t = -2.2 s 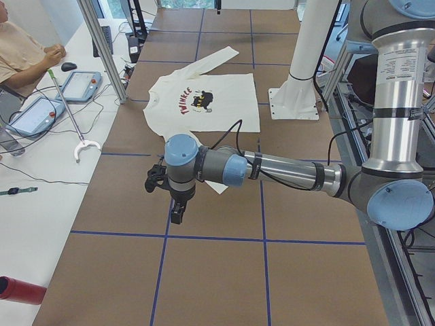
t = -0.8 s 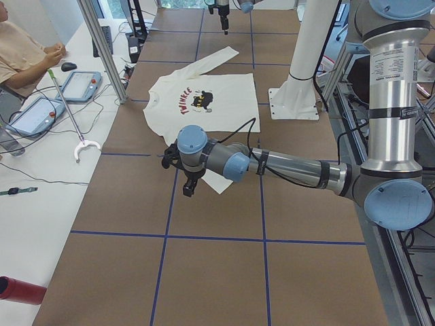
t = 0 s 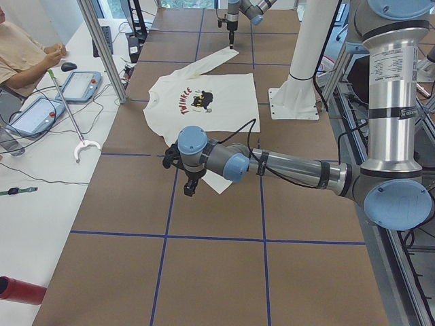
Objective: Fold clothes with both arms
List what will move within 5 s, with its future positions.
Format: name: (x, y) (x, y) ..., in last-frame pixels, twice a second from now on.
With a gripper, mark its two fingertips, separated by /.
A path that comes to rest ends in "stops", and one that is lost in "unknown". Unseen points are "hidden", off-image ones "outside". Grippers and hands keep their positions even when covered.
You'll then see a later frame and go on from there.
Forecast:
robot's left gripper: (192, 192)/(202, 172) (193, 192)/(202, 172) (193, 193)/(202, 173) (193, 193)/(202, 173) (193, 193)/(202, 174) (193, 193)/(202, 173) (192, 192)/(201, 172) (186, 184)/(193, 165) (197, 183)/(199, 166) (208, 193)/(208, 178) (214, 194)/(214, 181)
robot's right gripper: (231, 50)/(231, 46) (231, 51)/(231, 47) (230, 49)/(230, 48) (229, 47)/(229, 47) (222, 48)/(222, 48) (199, 61)/(199, 61) (183, 93)/(183, 93) (189, 117)/(190, 116) (186, 113)/(192, 109) (183, 82)/(189, 80) (190, 62)/(196, 61)

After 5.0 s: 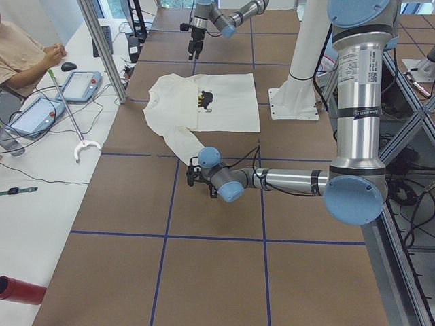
robot's left gripper: (214, 194)/(214, 181) (218, 195)/(218, 184) (221, 192)/(221, 187) (222, 171)/(222, 170) (204, 111)/(204, 111) (187, 69)/(187, 68) (192, 66)/(192, 65) (199, 75)/(195, 66) (206, 88)/(202, 78) (209, 93)/(206, 83) (209, 94)/(206, 83)
robot's right gripper: (190, 62)/(196, 61) (192, 62)/(198, 61) (192, 61)/(198, 60) (193, 59)/(199, 58) (199, 49)/(204, 48) (203, 42)/(206, 41) (204, 41)/(207, 39) (206, 42)/(211, 41) (228, 68)/(233, 67) (241, 78)/(246, 75) (243, 78)/(248, 74)

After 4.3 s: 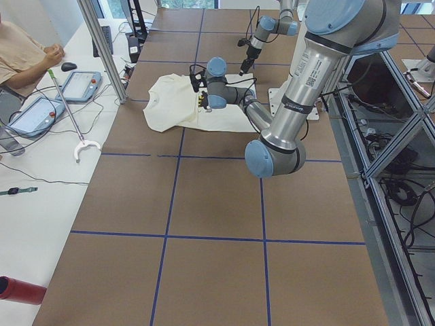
robot's left gripper: (208, 93)/(205, 82) (209, 94)/(206, 83) (209, 94)/(206, 83) (209, 95)/(206, 84) (209, 96)/(206, 85) (209, 97)/(205, 86) (228, 117)/(224, 107) (250, 130)/(245, 121) (257, 133)/(251, 125) (259, 133)/(253, 126) (259, 135)/(254, 127)
robot's right gripper: (240, 76)/(244, 74) (242, 78)/(247, 74) (244, 78)/(250, 74) (246, 78)/(251, 74) (249, 77)/(250, 77) (252, 75)/(252, 75) stops

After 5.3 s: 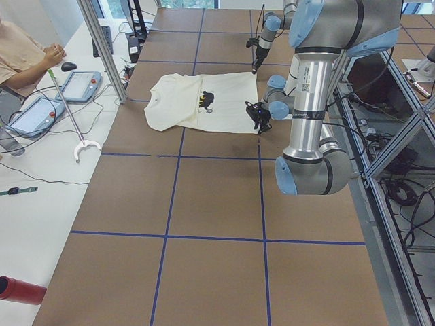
cream long-sleeve printed shirt: (202, 103) (202, 102) (202, 100) (200, 101) (199, 101) (196, 102) (193, 103) (190, 103) stops
robot's left gripper: (259, 134)/(255, 128) (258, 129)/(257, 128) (259, 119)/(259, 119) (268, 106)/(268, 106) (238, 98)/(238, 97) (200, 108)/(200, 107) (177, 118)/(177, 118) (170, 124)/(170, 124) (170, 125)/(169, 121) (175, 107)/(173, 100) (170, 105)/(169, 97)
robot's right gripper: (253, 75)/(253, 75) (253, 75)/(253, 75) (253, 73)/(253, 73) (256, 62)/(256, 62) (232, 63)/(232, 63) (197, 61)/(197, 61) (182, 63)/(183, 62) (179, 68)/(179, 67) (177, 70)/(180, 68) (184, 61)/(191, 57) (199, 64)/(207, 63)

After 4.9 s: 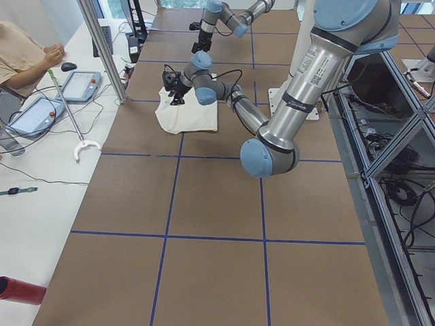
robot's right gripper: (195, 61)/(203, 59) (205, 72)/(213, 71) (209, 76)/(216, 74) (213, 77)/(214, 77) (215, 76)/(215, 76) (213, 76)/(218, 75) (212, 77)/(220, 75) (213, 78)/(219, 77) stops

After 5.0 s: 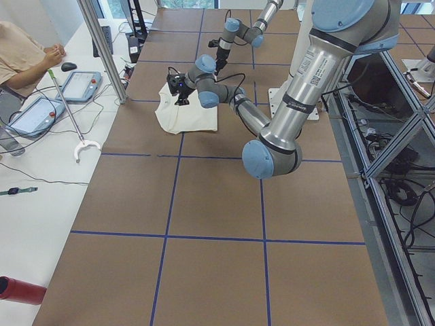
cream long-sleeve printed shirt: (188, 104) (192, 102) (200, 99) (218, 95) (236, 91) (239, 90) (239, 90) (239, 90) (238, 90) (232, 92) (218, 99)
robot's left gripper: (176, 105)/(174, 97) (176, 105)/(174, 97) (177, 105)/(175, 97) (186, 102)/(184, 94) (206, 101)/(203, 92) (229, 112)/(224, 102) (236, 115)/(232, 107) (236, 120)/(232, 112) (232, 115)/(231, 114) (221, 115)/(221, 115) (184, 115)/(184, 115)
robot's right gripper: (216, 76)/(216, 76) (218, 73)/(218, 73) (236, 70)/(236, 70) (272, 70)/(272, 70) (275, 70)/(278, 68) (239, 59)/(246, 57) (223, 55)/(229, 53) stops

